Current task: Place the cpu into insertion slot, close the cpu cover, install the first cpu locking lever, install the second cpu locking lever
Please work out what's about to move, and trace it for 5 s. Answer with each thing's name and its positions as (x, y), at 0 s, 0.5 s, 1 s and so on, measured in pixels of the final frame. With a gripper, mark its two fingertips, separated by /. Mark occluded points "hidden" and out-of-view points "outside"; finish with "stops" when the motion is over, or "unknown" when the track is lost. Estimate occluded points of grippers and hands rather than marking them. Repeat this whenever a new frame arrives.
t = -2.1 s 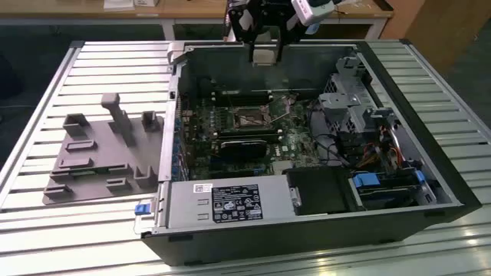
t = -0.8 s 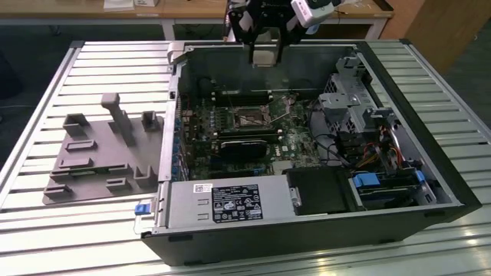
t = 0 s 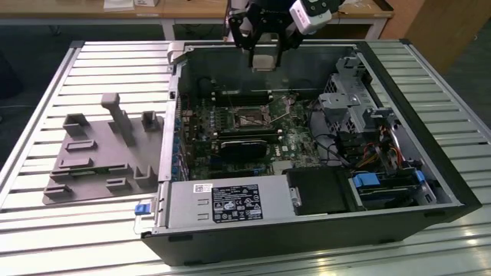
silver square CPU: (263, 62) (263, 65) (263, 68) (263, 71) (262, 74) (262, 77) (261, 81) (261, 84) (260, 87) (260, 90) (259, 93)
gripper: (273, 72)/(252, 72) (272, 75)/(251, 75) (272, 78)/(251, 78) (272, 81)/(251, 81) (271, 82)/(251, 82) (271, 84)/(251, 85) (270, 88)/(250, 88) (270, 91)/(250, 91) (269, 94)/(250, 94) (269, 97)/(249, 97) (268, 99)/(248, 99)

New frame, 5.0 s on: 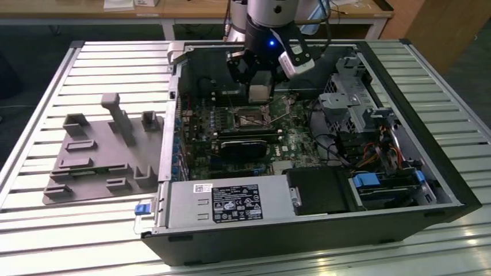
gripper: (268, 99)/(248, 99) (267, 100)/(248, 101) (268, 101)/(249, 101) (268, 102)/(249, 100) (269, 103)/(250, 100) (269, 104)/(251, 100) (270, 105)/(251, 100) (270, 106)/(252, 99) stops

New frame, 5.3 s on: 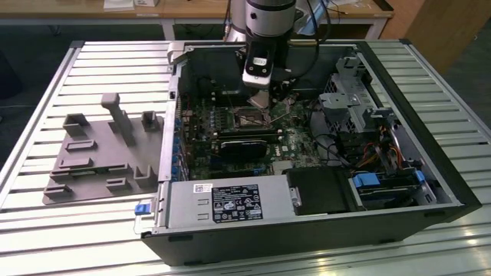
silver square CPU: (260, 100) (260, 100) (260, 102) (259, 104) (259, 105) (259, 106) stops
gripper: (270, 110)/(256, 100) (270, 112)/(256, 101) (268, 114)/(256, 102) (267, 115)/(256, 103) (267, 117)/(256, 104) (266, 118)/(257, 106) (265, 120)/(258, 107) (265, 121)/(259, 108) stops

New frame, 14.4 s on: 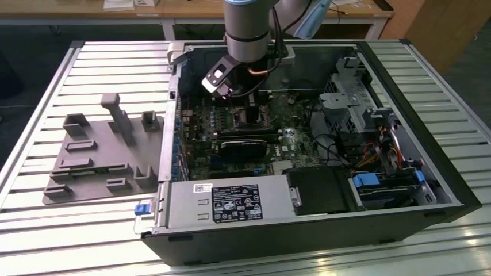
gripper: (251, 126)/(249, 111) (252, 125)/(250, 109) (252, 124)/(250, 108) (252, 123)/(250, 108) (252, 123)/(250, 109) (251, 120)/(250, 112) stops

